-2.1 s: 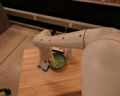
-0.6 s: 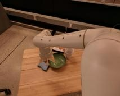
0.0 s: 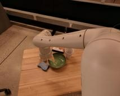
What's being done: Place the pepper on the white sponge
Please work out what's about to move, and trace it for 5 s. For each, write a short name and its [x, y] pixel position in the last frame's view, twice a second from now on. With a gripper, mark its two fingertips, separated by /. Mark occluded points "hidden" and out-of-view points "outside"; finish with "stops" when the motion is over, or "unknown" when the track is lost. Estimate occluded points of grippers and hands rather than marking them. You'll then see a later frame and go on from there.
robot's right gripper: [42, 63]/[53, 62] [42, 63]/[53, 62] [41, 60]/[52, 57] [39, 52]/[48, 46] [39, 49]/[48, 43] [40, 46]/[48, 42] [41, 50]/[49, 47] [45, 49]/[53, 46] [47, 52]/[55, 49] [47, 52]/[55, 49] [49, 50]/[57, 47]

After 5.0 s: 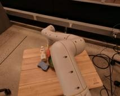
red pepper: [48, 54] hidden hidden hidden hidden hidden hidden [47, 43] [46, 46] [47, 53] [48, 59]
small white bottle: [43, 54] [43, 54] [43, 54] [42, 54] [41, 54] stops
robot's right gripper: [49, 50]/[57, 47] [47, 51]/[55, 48] [48, 52]/[56, 49] [45, 53]/[53, 50] [45, 54]/[53, 51] [49, 54]/[52, 53] [50, 52]/[51, 52] [48, 45]/[49, 45] [46, 46]/[47, 46] [48, 56]/[48, 56] [48, 59]/[49, 59]

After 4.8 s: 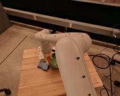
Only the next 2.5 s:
red pepper: [49, 59] [47, 59] [43, 63] hidden hidden hidden
robot's right gripper: [49, 59]/[49, 59] [47, 60]/[48, 60] [42, 63]/[43, 63] [43, 64]/[44, 63] [41, 66]/[45, 64] [38, 68]/[48, 62]

